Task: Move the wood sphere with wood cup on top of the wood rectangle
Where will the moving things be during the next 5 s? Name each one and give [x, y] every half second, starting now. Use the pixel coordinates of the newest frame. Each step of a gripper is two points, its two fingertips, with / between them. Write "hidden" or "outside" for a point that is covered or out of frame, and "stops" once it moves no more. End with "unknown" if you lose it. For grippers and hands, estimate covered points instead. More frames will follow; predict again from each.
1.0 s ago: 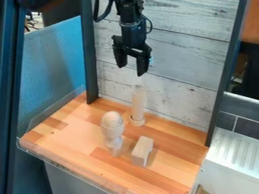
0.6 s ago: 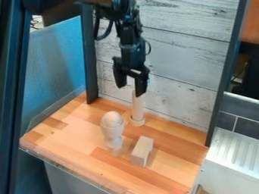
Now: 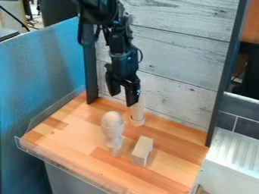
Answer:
wooden egg cup with sphere: [113, 128] [113, 128] [113, 128] [113, 128] [113, 128] [113, 128] [111, 128] [117, 122] [128, 114] [139, 105] [149, 109]
black robot gripper: [115, 94]/[131, 105] [115, 100]/[131, 111] [111, 102]/[127, 115] [109, 106]/[124, 119] [105, 105]/[120, 119] [103, 107]/[118, 120] [103, 111]/[118, 124] [109, 109]/[125, 121] [120, 102]/[136, 113] [131, 95]/[147, 106] [141, 99]/[157, 110]

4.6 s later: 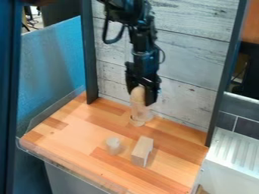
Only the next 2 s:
wooden egg cup with sphere: [141, 103] [151, 110] [161, 117] [162, 118] [163, 121]
black robot gripper: [133, 94]/[149, 104] [143, 100]/[159, 112] [153, 107]/[169, 119] stops

